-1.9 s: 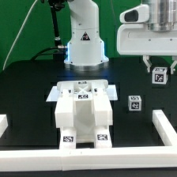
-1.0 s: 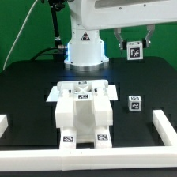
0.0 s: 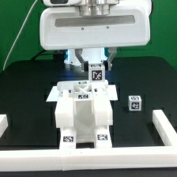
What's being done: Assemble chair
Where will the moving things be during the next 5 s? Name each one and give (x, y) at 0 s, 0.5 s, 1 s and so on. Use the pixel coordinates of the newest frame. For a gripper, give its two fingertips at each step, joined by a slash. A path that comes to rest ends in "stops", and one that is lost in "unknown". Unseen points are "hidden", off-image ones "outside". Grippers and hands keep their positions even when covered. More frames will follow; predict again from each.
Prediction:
white cube nut with markers: (97, 73) (101, 78) (100, 83) (99, 86) (99, 87) (99, 87) (99, 87) (98, 86) (96, 86) (96, 87) (97, 87)
white chair assembly: (84, 113) (84, 113) (83, 113) (82, 113) (82, 113) (82, 113) (82, 113) (82, 113) stops
gripper: (88, 71)/(103, 71) (92, 75)/(107, 74) (92, 80)/(106, 80) (91, 84)/(105, 83) (83, 84)/(113, 83) (82, 84)/(114, 83) (79, 81)/(112, 81) (79, 87)/(111, 88) (87, 87)/(102, 88) (87, 88)/(101, 88) (92, 87)/(103, 90)

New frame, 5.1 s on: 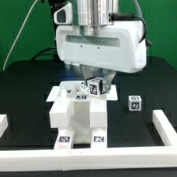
gripper: (92, 87)/(103, 90) (86, 85)/(107, 89) (81, 84)/(114, 85) (79, 86)/(111, 85) (88, 85)/(102, 86) (92, 85)/(103, 87) (95, 84)/(100, 88) (87, 84)/(110, 89) (88, 87)/(121, 88) (85, 89)/(116, 87) (93, 88)/(108, 88)

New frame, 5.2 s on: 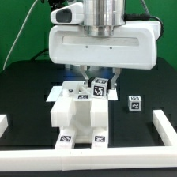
white cube nut with markers: (100, 88) (99, 88) (100, 88) (101, 88) (102, 88) (103, 88) (104, 88) (102, 89) (100, 89) stops
white chair assembly: (82, 113) (82, 113) (83, 113) (83, 113) (84, 113) (84, 113) (86, 113) (85, 113) (83, 114) stops
gripper: (94, 87)/(108, 89) (95, 87)/(106, 90) (98, 87)/(105, 90) (85, 87)/(113, 91) (85, 88)/(118, 89) (91, 88)/(118, 89) (99, 88)/(112, 89) (98, 89)/(109, 91) (99, 88)/(106, 92) (86, 87)/(110, 92) (80, 88)/(112, 89)

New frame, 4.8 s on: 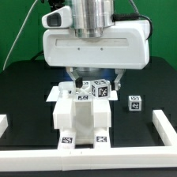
white cube nut with markers: (101, 89) (101, 89) (103, 89) (102, 89) (102, 89) (100, 89) (102, 89) (103, 88) stops
gripper: (81, 88)/(112, 89) (89, 90)/(121, 87) (95, 89)/(112, 88) (97, 88)/(111, 89) (98, 88)/(110, 91) (100, 88)/(107, 92) (102, 88)/(105, 92) (106, 88)/(105, 92) (109, 86)/(104, 95) (110, 85)/(104, 95) (118, 65)/(115, 74)

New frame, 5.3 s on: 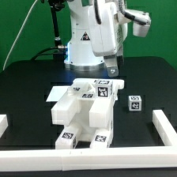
white cube nut with markers: (135, 103) (135, 103) (135, 103) (135, 103) (135, 103) (135, 103) (135, 103) (135, 103) (135, 103) (135, 103) (135, 88)
gripper: (118, 66)/(115, 75) (119, 66)/(116, 75) (139, 53)/(146, 60) (137, 55)/(144, 63) (140, 68)/(145, 79) (135, 72)/(140, 85) (132, 82)/(136, 96) (136, 90)/(141, 101) (135, 96)/(140, 105) (136, 98)/(139, 103) (137, 91)/(140, 96)

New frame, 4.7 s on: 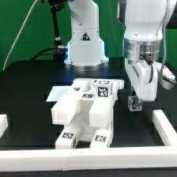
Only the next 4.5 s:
white cube nut with markers: (135, 103) (135, 77) (130, 55) (114, 52) (91, 49) (85, 56) (71, 68) (69, 77) (69, 81) (68, 83)
gripper: (136, 98)/(139, 103) (135, 72)/(138, 76) (128, 49)/(133, 52) (111, 44)/(117, 46) (86, 47)/(96, 48) (62, 54)/(74, 55) (59, 67)/(72, 69) (63, 71)/(76, 73) (63, 75)/(77, 77) (61, 79)/(74, 81)

